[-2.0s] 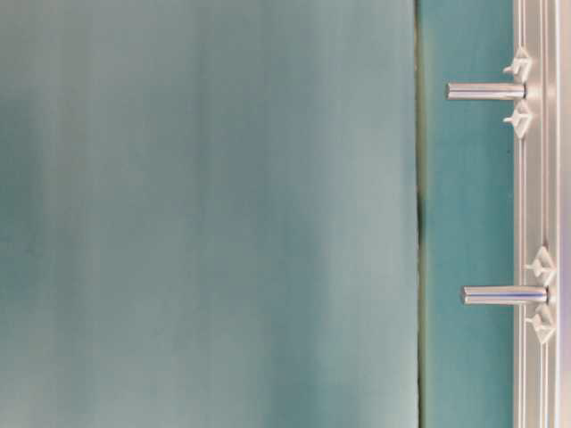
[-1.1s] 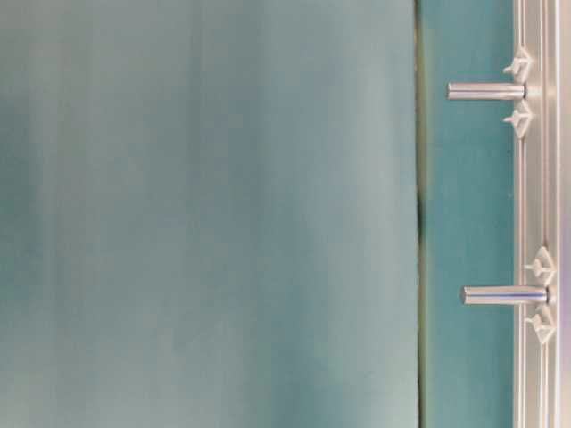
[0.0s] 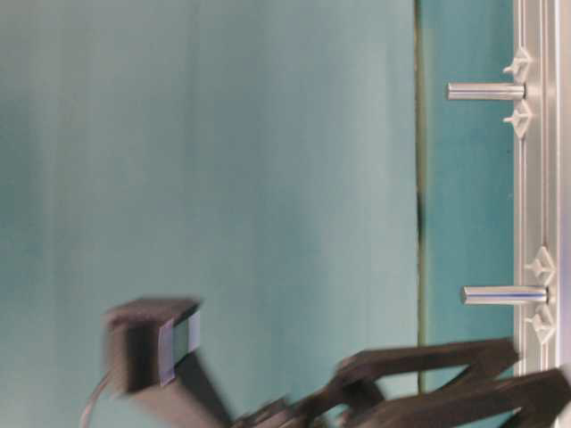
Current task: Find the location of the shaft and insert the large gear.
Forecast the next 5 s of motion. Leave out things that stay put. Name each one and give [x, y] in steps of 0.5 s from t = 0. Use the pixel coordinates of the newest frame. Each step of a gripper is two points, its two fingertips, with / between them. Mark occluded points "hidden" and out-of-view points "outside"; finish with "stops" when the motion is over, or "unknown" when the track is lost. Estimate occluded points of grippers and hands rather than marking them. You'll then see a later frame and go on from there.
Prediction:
large blue gear: hidden hidden hidden hidden hidden hidden [546, 218] [446, 155] [399, 107] [427, 82] [456, 78]
robot's left gripper: [458, 326]/[515, 371] [552, 300]/outside outside outside outside outside [508, 228]/outside [366, 146]/[406, 147] [322, 99]/[358, 91] [349, 74]/[392, 67] [380, 73]/[426, 65]

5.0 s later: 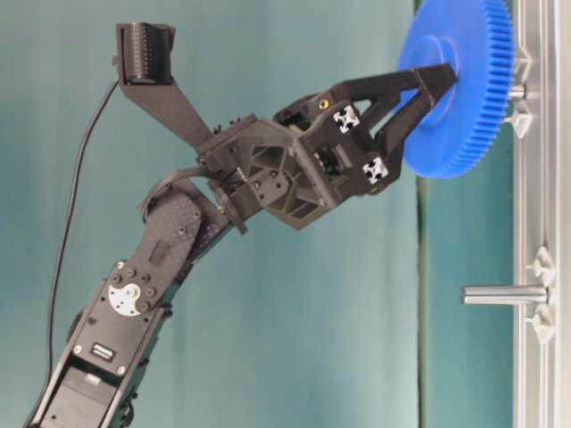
large blue gear: [456, 78] [451, 84] [449, 86] [447, 87] [447, 87] [448, 88] [448, 88] [449, 89] [462, 89] [507, 90] [507, 90]
robot's left gripper: [380, 73]/[426, 65] [373, 80]/[418, 73] [377, 97]/[421, 92] [381, 102]/[423, 94] [388, 113]/[434, 103] [404, 136]/[454, 131] [401, 146]/[454, 144] [378, 109]/[427, 103] [371, 98]/[419, 90] [366, 97]/[413, 88] [369, 102]/[413, 86]

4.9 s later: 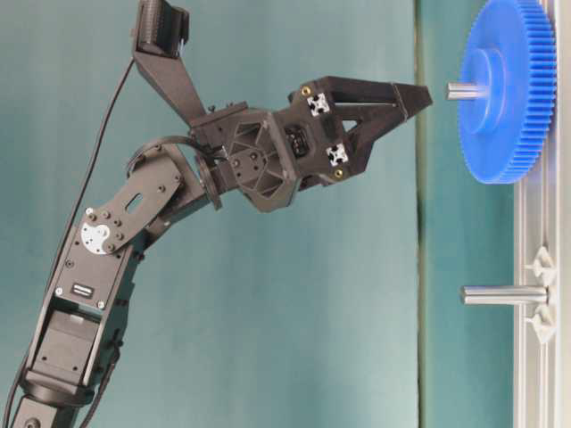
robot's left gripper: [369, 101]/[413, 87] [368, 99]/[406, 74] [365, 88]/[402, 57] [331, 95]/[355, 55] [282, 122]/[284, 80] [244, 190]/[225, 160] [229, 260]/[206, 251] [239, 291]/[223, 294] [223, 287]/[212, 297] [222, 287]/[210, 297] [225, 288]/[215, 299]

